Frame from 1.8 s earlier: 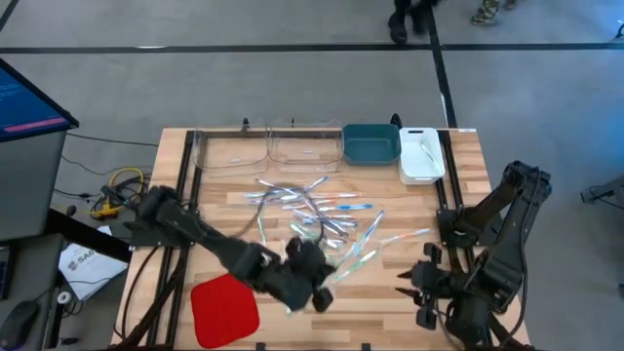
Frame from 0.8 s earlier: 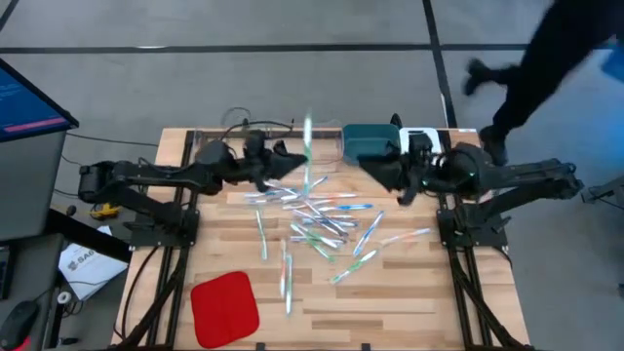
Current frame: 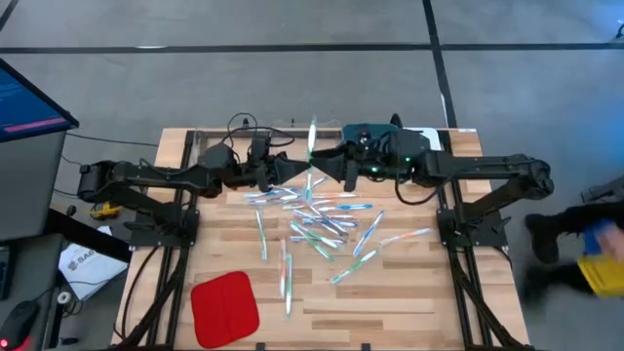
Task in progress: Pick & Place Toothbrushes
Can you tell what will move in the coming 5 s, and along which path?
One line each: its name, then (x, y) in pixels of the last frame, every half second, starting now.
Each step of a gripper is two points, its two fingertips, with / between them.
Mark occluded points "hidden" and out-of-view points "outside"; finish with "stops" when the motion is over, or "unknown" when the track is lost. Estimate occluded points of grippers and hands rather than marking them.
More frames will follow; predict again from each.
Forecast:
green wrapped toothbrush: (310, 160) (308, 158) (303, 154) (306, 160) (308, 163) (310, 164) (313, 161) (359, 150) (404, 143) (422, 144) (423, 146)
robot's left gripper: (311, 167)/(311, 167) (307, 163)/(307, 163) (305, 163)/(305, 163) (307, 168)/(307, 168) (307, 171)/(307, 171) (308, 171)/(308, 171) (304, 170)/(302, 174) (301, 168)/(298, 173) (301, 177)/(298, 182) (301, 185)/(298, 190) (300, 192)/(297, 197)
robot's right gripper: (309, 161)/(311, 155) (315, 166)/(317, 159) (314, 161)/(317, 155) (309, 158)/(313, 154) (304, 159)/(307, 155) (306, 158)/(307, 158) (310, 151)/(310, 151) (356, 131)/(356, 131) (412, 123)/(413, 123) (420, 132)/(421, 132) (423, 140)/(424, 140)

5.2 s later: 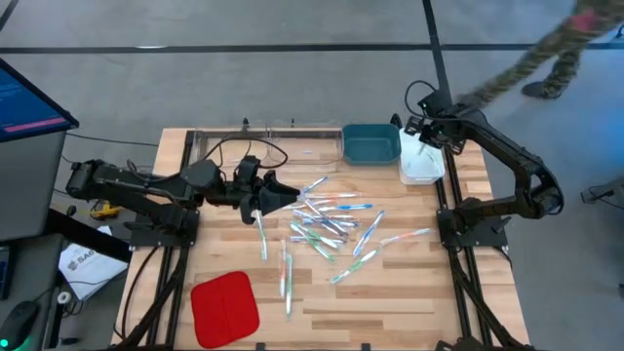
robot's left gripper: (300, 193)/(297, 198) (300, 193)/(297, 198) (300, 193)/(297, 198) (300, 193)/(297, 198) (300, 193)/(297, 198) (300, 193)/(297, 199) (300, 193)/(297, 199) (300, 197)/(296, 203) (296, 216)/(295, 223) (284, 229)/(284, 236) (285, 227)/(286, 234)
robot's right gripper: (425, 140)/(426, 141) (427, 143)/(427, 143) (427, 141)/(428, 141) (427, 142)/(429, 143) (423, 142)/(432, 146) (416, 139)/(428, 144) (391, 137)/(402, 137) (382, 181)/(387, 176) (376, 245)/(378, 237) (377, 276)/(377, 268) (367, 271)/(367, 266)

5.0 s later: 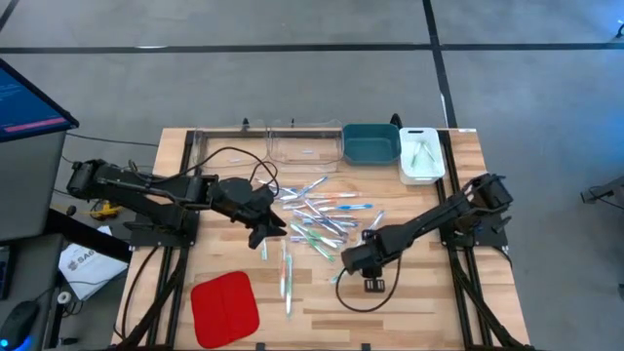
green wrapped toothbrush: (355, 266) (355, 266) (356, 269) (350, 268) (348, 267) (351, 238) (350, 196) (351, 162) (369, 149) (400, 138) (413, 144)
robot's left gripper: (285, 227)/(286, 234) (286, 225)/(287, 232) (286, 225)/(287, 232) (286, 225)/(287, 232) (286, 224)/(287, 231) (286, 224)/(287, 231) (287, 222)/(288, 229) (295, 215)/(296, 222) (296, 217)/(297, 223) (298, 213)/(298, 219) (297, 223)/(296, 230)
robot's right gripper: (367, 271)/(367, 266) (364, 268)/(363, 263) (361, 267)/(359, 262) (357, 273)/(352, 261) (356, 267)/(355, 266) (355, 250)/(355, 249) (347, 211)/(347, 211) (355, 171)/(355, 171) (354, 166)/(354, 166) (400, 124)/(400, 124) (419, 144)/(419, 144)

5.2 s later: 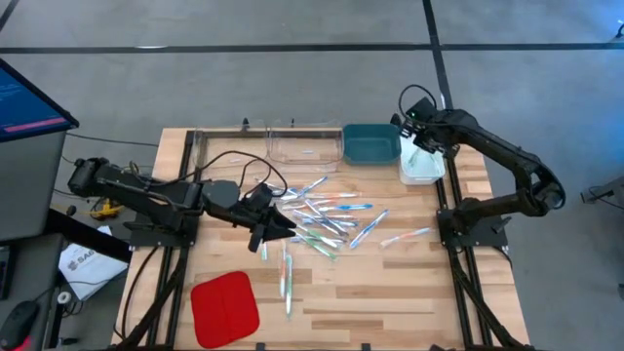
robot's left gripper: (296, 226)/(296, 233) (297, 218)/(298, 225) (297, 218)/(298, 224) (297, 219)/(297, 226) (297, 219)/(298, 226) (299, 205)/(300, 212) (298, 179)/(301, 183) (297, 171)/(300, 175) (300, 176)/(302, 181) stops
robot's right gripper: (422, 144)/(422, 144) (424, 152)/(424, 152) (414, 156)/(415, 156) (412, 153)/(416, 156) (405, 127)/(414, 132) (409, 109)/(417, 112) (408, 120)/(414, 120) (426, 155)/(431, 154) (428, 157)/(436, 155) (426, 160)/(439, 156) (427, 164)/(436, 160)

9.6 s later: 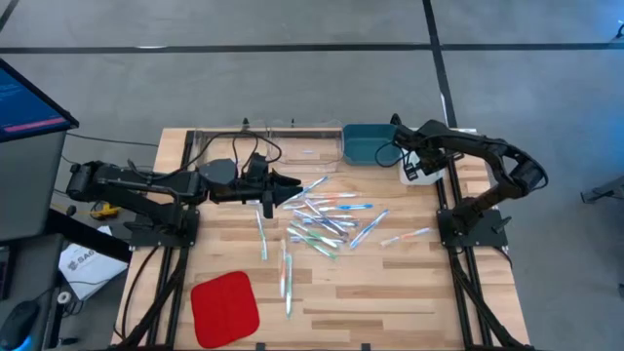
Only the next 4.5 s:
robot's right gripper: (436, 169)/(438, 168) (437, 166)/(438, 166) (436, 168)/(437, 168) (435, 159)/(435, 159) (426, 150)/(426, 150) (424, 151)/(424, 151) (427, 148)/(427, 148) (424, 149)/(424, 149) (423, 150)/(429, 146) (416, 151)/(424, 145)

